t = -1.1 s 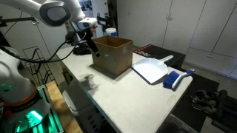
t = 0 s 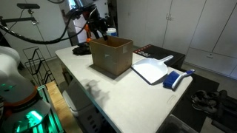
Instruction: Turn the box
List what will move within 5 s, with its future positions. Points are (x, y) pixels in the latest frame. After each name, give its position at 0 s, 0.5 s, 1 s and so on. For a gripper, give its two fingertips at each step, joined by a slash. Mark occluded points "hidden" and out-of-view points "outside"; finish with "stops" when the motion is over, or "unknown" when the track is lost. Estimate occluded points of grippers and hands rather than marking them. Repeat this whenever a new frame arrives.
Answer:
open cardboard box: (112, 55) (112, 55) (112, 55) (113, 54) (115, 53) (115, 52) (112, 52) (114, 53) (117, 52) stops
gripper: (106, 40)/(99, 39) (119, 43)/(110, 42) (126, 46)/(117, 43) (123, 49)/(119, 47) (116, 47)/(115, 46) (111, 45)/(110, 45) (105, 43)/(105, 42) (101, 44)/(101, 44) (101, 42)/(101, 42) (99, 42)/(99, 42) (98, 43)/(99, 43)

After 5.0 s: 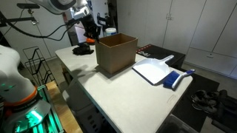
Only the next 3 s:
gripper: (98, 43)/(99, 43) (97, 43)/(99, 42) (93, 39)/(99, 33) (86, 33)/(94, 29) (94, 24)/(97, 24) (101, 15)/(98, 15) (100, 16)/(95, 14)

